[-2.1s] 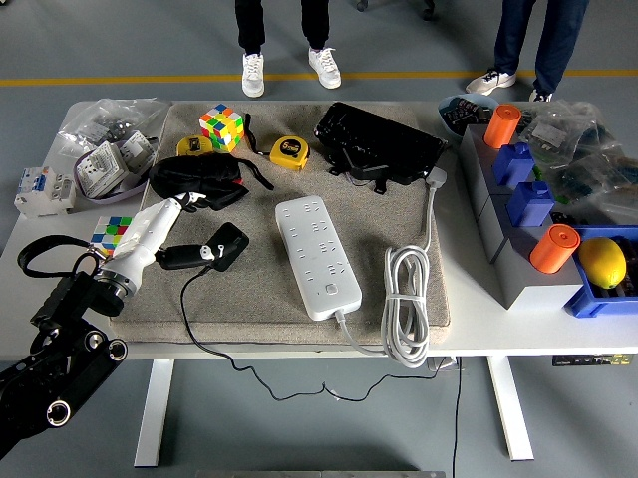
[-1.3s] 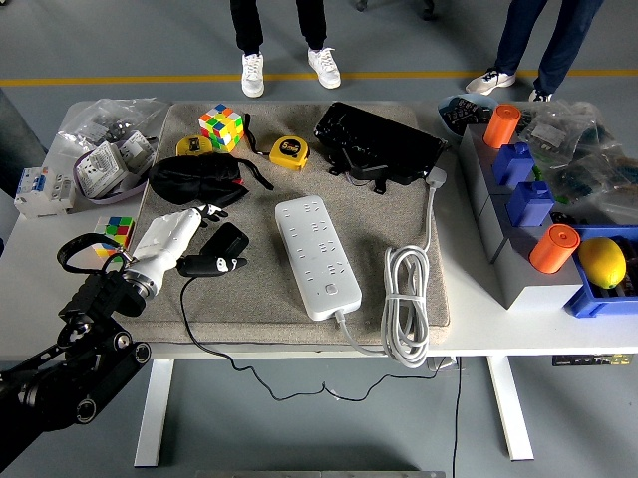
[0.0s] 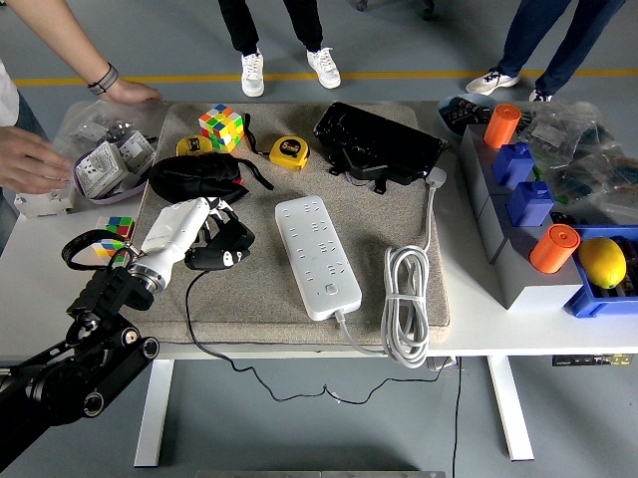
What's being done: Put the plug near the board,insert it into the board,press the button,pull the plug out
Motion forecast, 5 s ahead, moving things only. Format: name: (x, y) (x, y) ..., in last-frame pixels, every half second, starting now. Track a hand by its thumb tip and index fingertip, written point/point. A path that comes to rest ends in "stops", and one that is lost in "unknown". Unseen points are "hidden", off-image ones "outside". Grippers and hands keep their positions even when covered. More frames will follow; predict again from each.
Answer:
black power adapter plug: (231, 242) (272, 237) (293, 241) (295, 245) (285, 248) (283, 250) stops
white and black robot hand: (249, 253)/(237, 219) (289, 252)/(283, 213) (307, 259)/(307, 219) (309, 264)/(312, 224) (299, 266)/(302, 227) (296, 267)/(299, 229) (295, 267)/(299, 229) (295, 267)/(301, 226) (300, 259)/(301, 210) (294, 237)/(285, 192) (280, 260)/(273, 224)
human hand on the left: (128, 106)/(158, 102) (132, 116)/(159, 105) (135, 115)/(160, 104) (136, 113)/(161, 104) (132, 105)/(157, 101) (123, 95)/(144, 98) (126, 102)/(146, 101) (146, 113)/(171, 105) stops
human hand on the right: (46, 141)/(70, 163) (255, 156)/(285, 176) (274, 163)/(308, 180) stops

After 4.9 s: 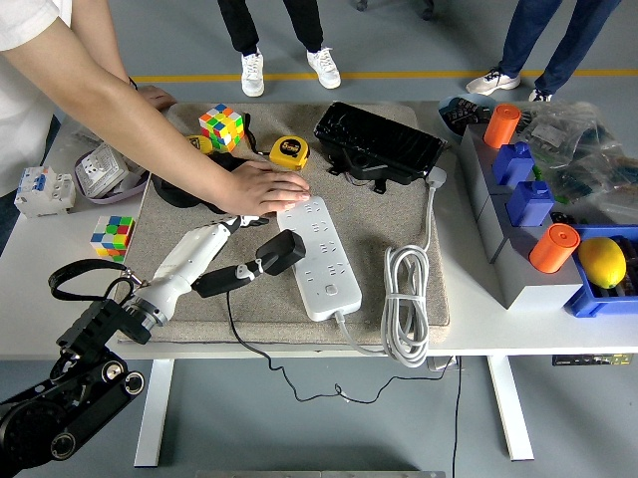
black power adapter plug: (281, 252) (281, 252) (285, 249) (292, 248) (293, 248) (290, 251) (289, 251) (290, 251) (294, 250) (293, 250) hidden
white and black robot hand: (277, 257)/(268, 221) (291, 273)/(290, 237) (303, 270)/(300, 234) (315, 270)/(311, 233) (319, 267)/(313, 233) (321, 267)/(315, 233) (308, 269)/(300, 234) (308, 276)/(303, 239) (322, 281)/(316, 243) (324, 268)/(318, 231) (365, 280)/(360, 236)
human hand on the right: (272, 166)/(308, 184) (272, 166)/(308, 184) (272, 166)/(308, 184) (274, 167)/(310, 185) (277, 171)/(315, 187) (278, 172)/(317, 194) (289, 179)/(325, 195) (296, 183)/(331, 195) (296, 183)/(332, 196) (296, 182)/(332, 196) (279, 169)/(317, 191)

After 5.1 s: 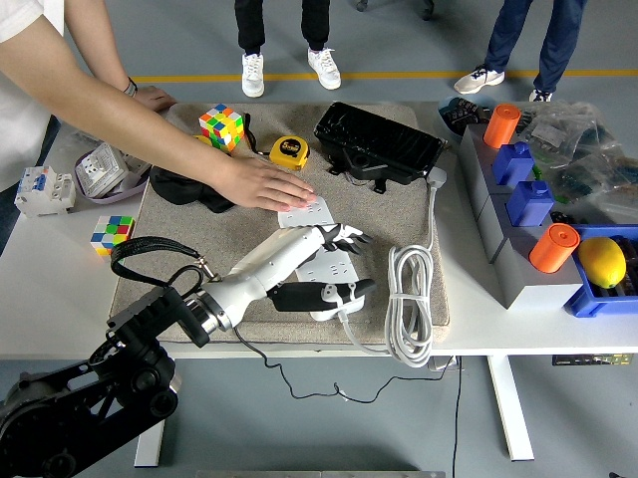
white and black robot hand: (375, 284)/(371, 238) (342, 330)/(360, 273) (322, 340)/(347, 286) (313, 344)/(340, 291) (322, 337)/(347, 282) (349, 271)/(353, 227) (311, 227)/(305, 201) (287, 209)/(280, 185) (284, 208)/(277, 185) (301, 218)/(296, 189) (325, 266)/(331, 223)

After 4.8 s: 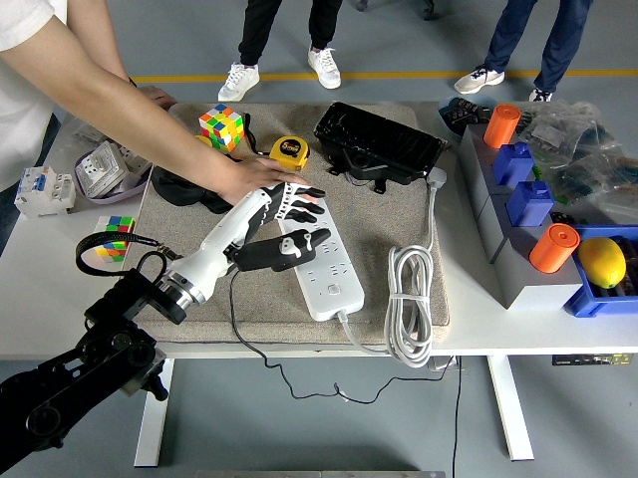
white and black robot hand: (329, 233)/(325, 194) (320, 317)/(341, 267) (315, 338)/(338, 290) (313, 337)/(336, 290) (314, 339)/(338, 290) (313, 338)/(340, 290) (315, 332)/(342, 285) (337, 302)/(351, 254) (343, 276)/(331, 237) (328, 273)/(319, 216) (320, 271)/(306, 222)

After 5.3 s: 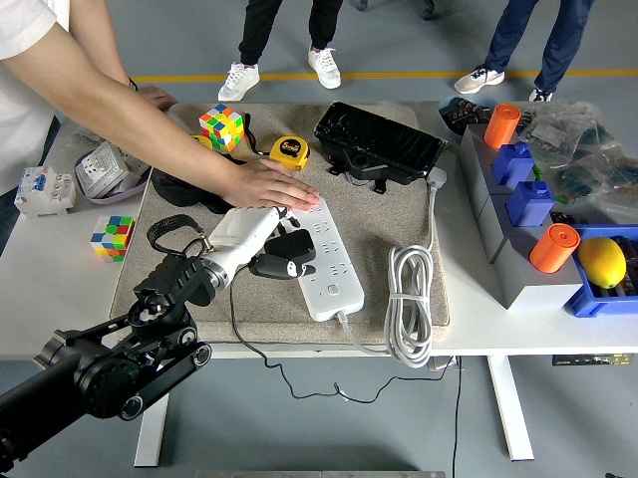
black power adapter plug: (290, 249) (290, 248) (294, 243) (283, 232) (239, 227) (216, 234) (212, 241) stops
white and black robot hand: (315, 270)/(299, 225) (314, 264)/(298, 227) (316, 257)/(304, 220) (308, 244)/(294, 207) (264, 237)/(248, 201) (240, 242)/(223, 207) (233, 245)/(217, 202) (224, 236)/(208, 187) (200, 194)/(178, 170) (151, 166)/(134, 153) (119, 151)/(105, 143)
human hand on the left: (146, 113)/(171, 105) (146, 113)/(171, 105) (146, 113)/(171, 105) (146, 113)/(171, 105) (144, 114)/(171, 105) (97, 98)/(116, 100) outside outside outside outside outside
human hand on the right: (290, 172)/(319, 193) (290, 172)/(319, 193) (290, 173)/(319, 193) (287, 171)/(319, 193) (142, 112)/(166, 132) outside outside outside outside outside outside

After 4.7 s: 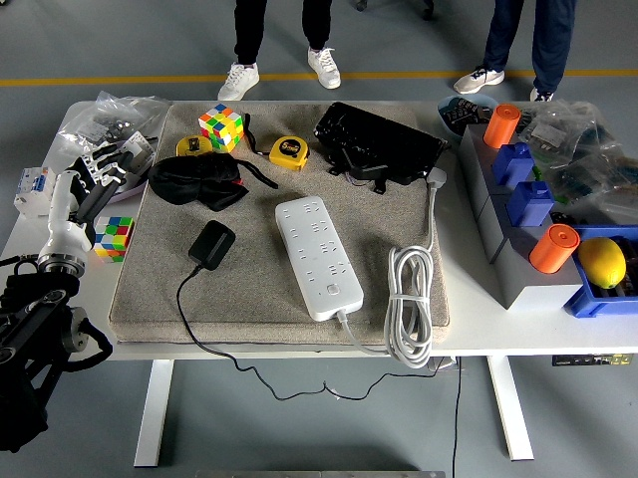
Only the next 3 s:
white and black robot hand: (131, 155)/(116, 146) (111, 147)/(98, 141) (116, 142)/(104, 137) (126, 147)/(115, 141) (136, 151)/(125, 145) (134, 157)/(123, 152) (128, 155)/(118, 150)

